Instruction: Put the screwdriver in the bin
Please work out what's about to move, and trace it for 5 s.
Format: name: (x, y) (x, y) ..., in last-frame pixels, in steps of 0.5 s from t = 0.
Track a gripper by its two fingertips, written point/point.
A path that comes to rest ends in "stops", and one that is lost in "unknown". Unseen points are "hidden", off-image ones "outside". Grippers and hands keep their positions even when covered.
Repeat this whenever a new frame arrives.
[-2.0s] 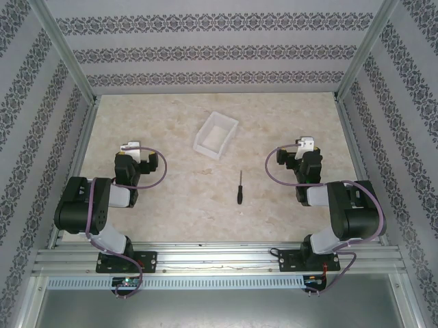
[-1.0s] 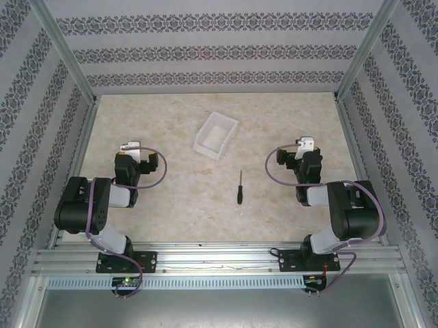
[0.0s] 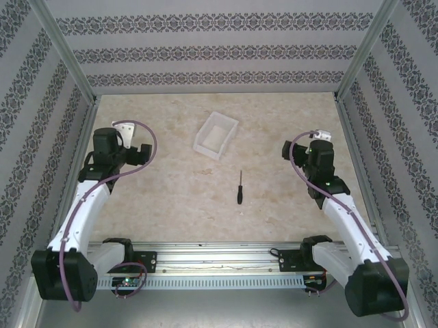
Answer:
black-handled screwdriver: (240, 188) (240, 188) (240, 188) (240, 188) (240, 188) (241, 188) (241, 188) (242, 186) (244, 177) (238, 163) (226, 147)
left gripper: (118, 143)/(142, 148) (119, 154)/(142, 164) (120, 159)/(143, 169) stops
right gripper: (294, 141)/(324, 147) (253, 176)/(279, 174) (234, 187)/(258, 187) (231, 190)/(253, 190) (232, 192)/(250, 192) (236, 192)/(245, 192) (239, 192)/(244, 192) (240, 190)/(245, 190) (241, 181)/(247, 181) (235, 167)/(240, 167) (223, 150)/(228, 151)

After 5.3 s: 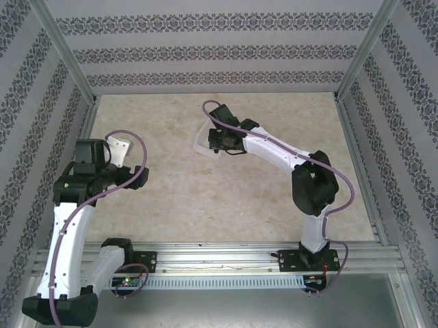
black-handled screwdriver: (219, 137) (216, 136) (214, 136) (211, 135) (210, 136) stops
left gripper: (118, 157)/(140, 168) (118, 157)/(140, 168) (118, 158)/(140, 169) (118, 158)/(140, 169) (118, 158)/(140, 169) (118, 158)/(140, 169) (118, 154)/(140, 163) (118, 150)/(141, 158) (119, 148)/(143, 154) (121, 149)/(146, 154) (123, 149)/(149, 153)
right gripper: (216, 141)/(221, 142) (213, 140)/(218, 141) (210, 139)/(216, 141) (207, 138)/(213, 140) (206, 139)/(213, 141) (205, 139)/(214, 142) (208, 137)/(220, 138) (211, 135)/(227, 133) (223, 135)/(244, 133) (249, 140)/(275, 138) (275, 146)/(306, 144)

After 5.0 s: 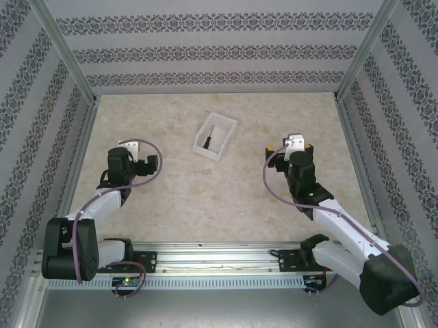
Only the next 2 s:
right gripper: (275, 146)/(306, 143) (280, 147)/(310, 145) (285, 149)/(315, 147) stops

